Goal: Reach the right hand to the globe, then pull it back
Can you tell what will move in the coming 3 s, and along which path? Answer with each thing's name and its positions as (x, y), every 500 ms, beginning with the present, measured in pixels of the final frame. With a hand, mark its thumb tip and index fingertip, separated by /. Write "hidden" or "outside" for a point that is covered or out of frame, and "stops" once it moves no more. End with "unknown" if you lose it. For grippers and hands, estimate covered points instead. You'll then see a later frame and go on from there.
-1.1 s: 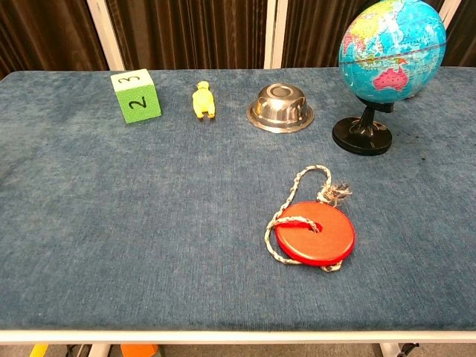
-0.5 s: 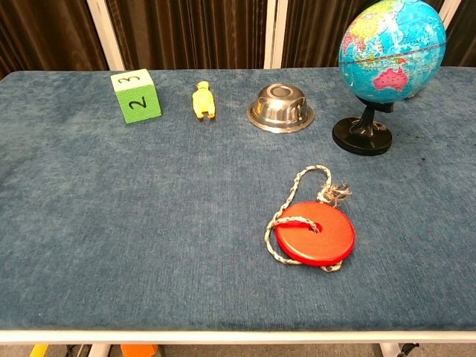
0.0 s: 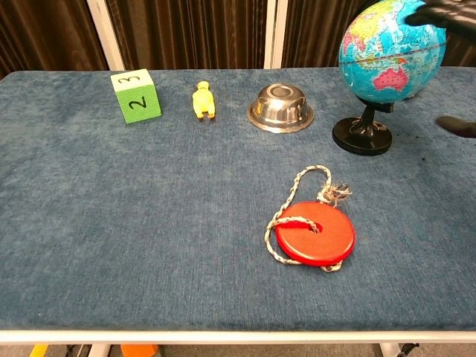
right hand: (437, 120)/(405, 21) (411, 126)/(378, 35) (423, 121)/(395, 34) outside outside (429, 120)/(405, 35) outside

